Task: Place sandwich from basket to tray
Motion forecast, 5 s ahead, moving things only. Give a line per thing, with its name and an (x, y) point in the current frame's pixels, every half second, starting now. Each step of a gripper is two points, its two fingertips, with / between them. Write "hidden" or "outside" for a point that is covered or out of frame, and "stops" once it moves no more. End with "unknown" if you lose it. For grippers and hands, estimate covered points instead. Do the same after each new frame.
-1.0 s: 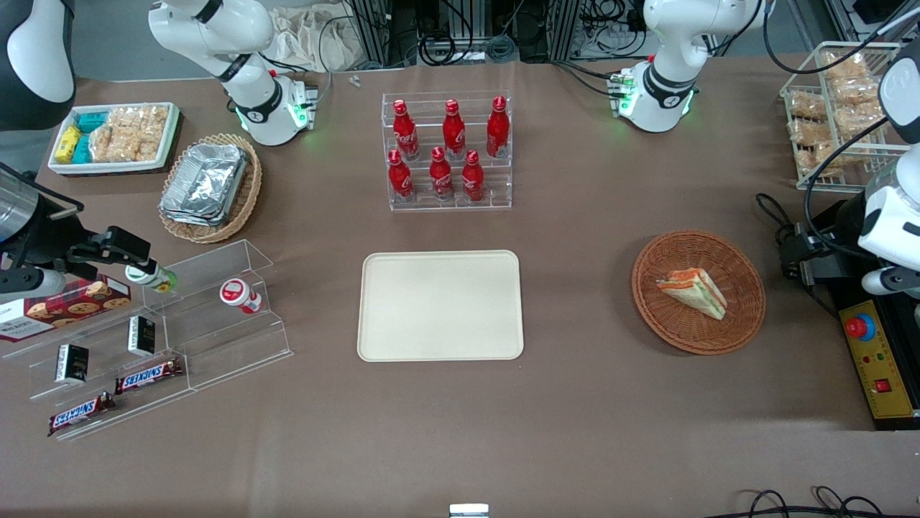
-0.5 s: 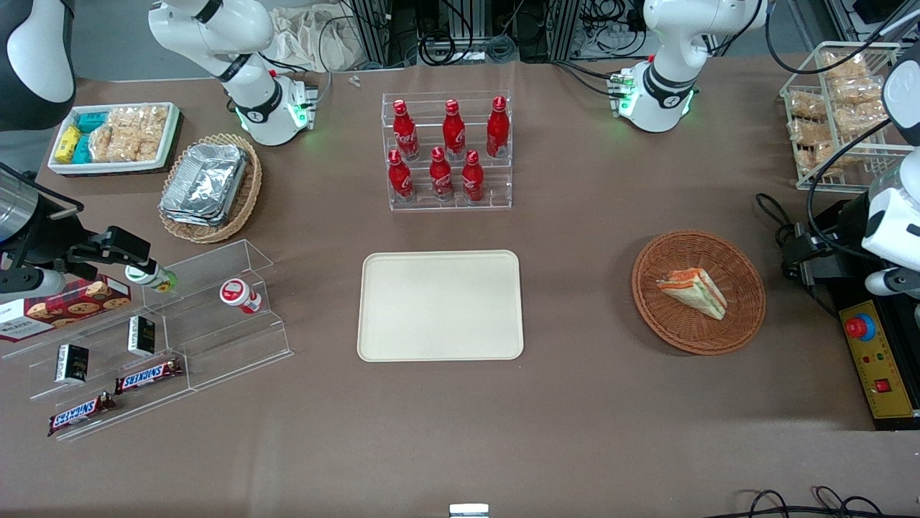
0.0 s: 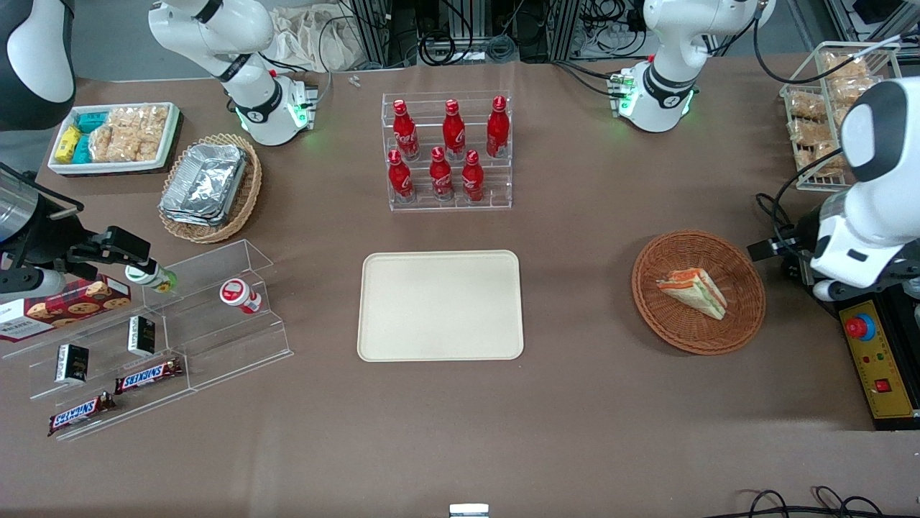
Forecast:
triangular sandwich: (694, 292) (694, 292) (694, 292) (694, 292) (693, 290) (706, 275) (657, 278) (607, 282) (558, 286) (513, 295) (496, 299)
gripper: (753, 256)/(802, 240) (710, 280)/(745, 257) (697, 295)/(720, 267) (698, 305)/(715, 277) (697, 297)/(702, 287) (718, 280)/(722, 273) (731, 255)/(737, 249) (656, 243)/(663, 242) (546, 260)/(553, 261) (493, 282)/(499, 283) (489, 293)/(505, 294)

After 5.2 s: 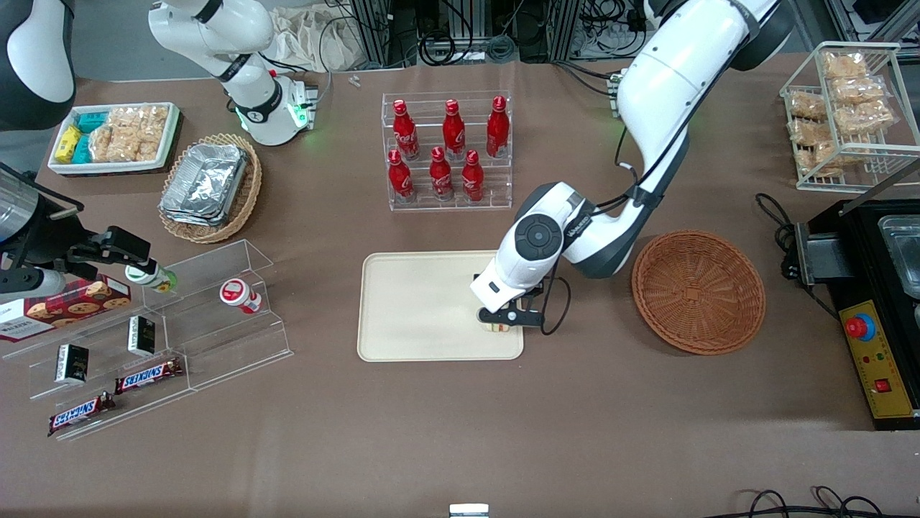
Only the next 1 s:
gripper: (488, 295)/(512, 297) (562, 281)/(609, 282) (671, 267)/(728, 268)

